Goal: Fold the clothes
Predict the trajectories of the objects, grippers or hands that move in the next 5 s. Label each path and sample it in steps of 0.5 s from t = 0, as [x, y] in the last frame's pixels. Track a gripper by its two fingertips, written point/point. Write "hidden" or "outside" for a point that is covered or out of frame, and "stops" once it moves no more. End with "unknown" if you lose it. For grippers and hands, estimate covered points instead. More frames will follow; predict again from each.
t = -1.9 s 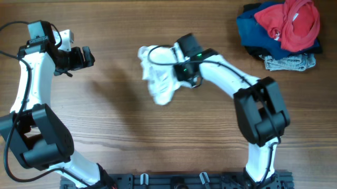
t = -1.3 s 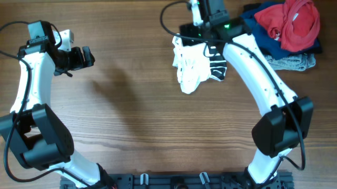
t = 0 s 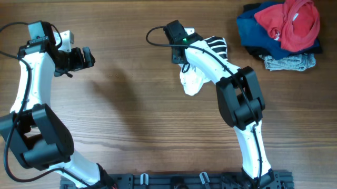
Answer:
white shirt with black stripes: [203, 62] [211, 57] [276, 34] [318, 22] [313, 20] [308, 18] [297, 19] [289, 20] stops
robot's right gripper: [187, 57]/[188, 57] [204, 42]/[205, 42] outside outside [300, 1]/[302, 1] [239, 12]/[264, 4] outside [277, 10]/[298, 16] [275, 16]/[298, 23] outside/[333, 4] [278, 28]/[298, 48]

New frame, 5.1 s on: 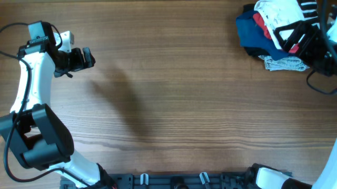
robot's left gripper: [71, 67]/[95, 61] [72, 67]/[95, 61] [71, 67]/[94, 60] [71, 67]/[94, 60] [71, 67]/[94, 60] [65, 60]/[90, 54] [53, 37]/[87, 39] [76, 83]/[106, 86] [80, 93]/[110, 96] [74, 93]/[107, 97] [81, 100]/[109, 101]
robot's right gripper: [275, 31]/[299, 45] [235, 62]/[265, 52] [228, 100]/[254, 94] [233, 99]/[259, 94] stops

